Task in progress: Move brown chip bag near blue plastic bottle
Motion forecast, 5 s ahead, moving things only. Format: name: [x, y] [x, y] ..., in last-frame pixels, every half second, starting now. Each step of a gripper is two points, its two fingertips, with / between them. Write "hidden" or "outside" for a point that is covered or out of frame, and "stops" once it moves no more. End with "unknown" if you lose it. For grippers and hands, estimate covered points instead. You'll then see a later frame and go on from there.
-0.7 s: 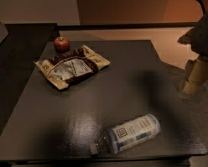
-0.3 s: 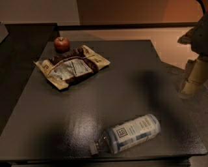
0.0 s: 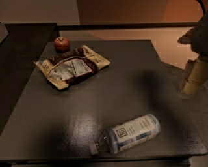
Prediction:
robot gripper: [184, 96]/[179, 41] [159, 87]/[154, 38] [135, 80]/[127, 35] [117, 77]/[109, 34] [104, 75]/[98, 34] [95, 73]/[89, 34] [85, 70]/[80, 34] [77, 73]/[73, 37] [74, 75]/[70, 41] [72, 74]/[68, 47] [71, 71]/[67, 57]

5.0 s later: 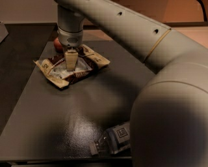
brown chip bag: [72, 66] [76, 63] [80, 60] [93, 64] [106, 68] [116, 77] [123, 84] [125, 91] [124, 97] [124, 98] [124, 99]
robot gripper: [71, 71]/[67, 57] [74, 65]/[71, 55] [77, 59]/[75, 53] [91, 63]/[89, 56] [105, 67]/[103, 59] [114, 75]/[113, 66] [121, 82]/[119, 73] [124, 88]/[123, 79] [123, 95]/[122, 85] [124, 96]/[120, 84] [128, 99]/[115, 80]

